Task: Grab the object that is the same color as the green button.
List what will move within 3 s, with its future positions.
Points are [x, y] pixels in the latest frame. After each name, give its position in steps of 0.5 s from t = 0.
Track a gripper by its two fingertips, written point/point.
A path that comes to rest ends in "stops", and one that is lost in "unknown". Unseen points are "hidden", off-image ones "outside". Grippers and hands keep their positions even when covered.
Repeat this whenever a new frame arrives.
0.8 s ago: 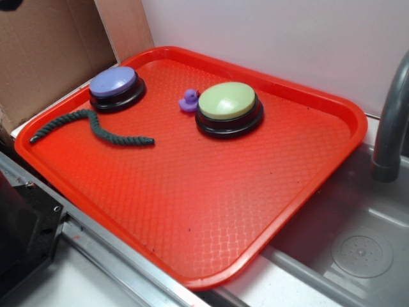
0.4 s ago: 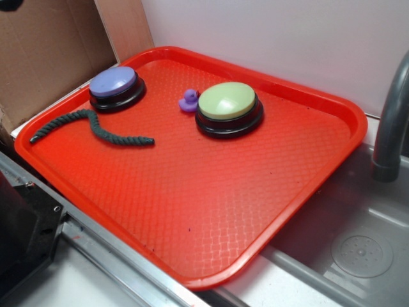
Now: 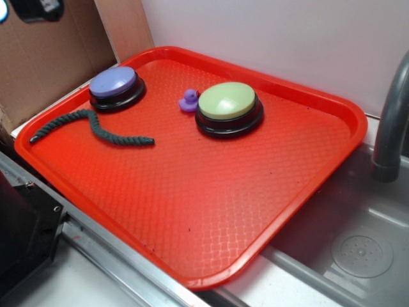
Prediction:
dark green rope: [95, 128] [95, 128] [95, 128] [95, 128] [96, 121] [97, 113] [98, 104]
robot's right gripper: [2, 22]/[47, 19] [33, 74]/[83, 52] [72, 120]/[116, 99] [81, 140]/[121, 120] [96, 136]/[121, 122] [103, 130]/[114, 123] [100, 98]/[113, 95]

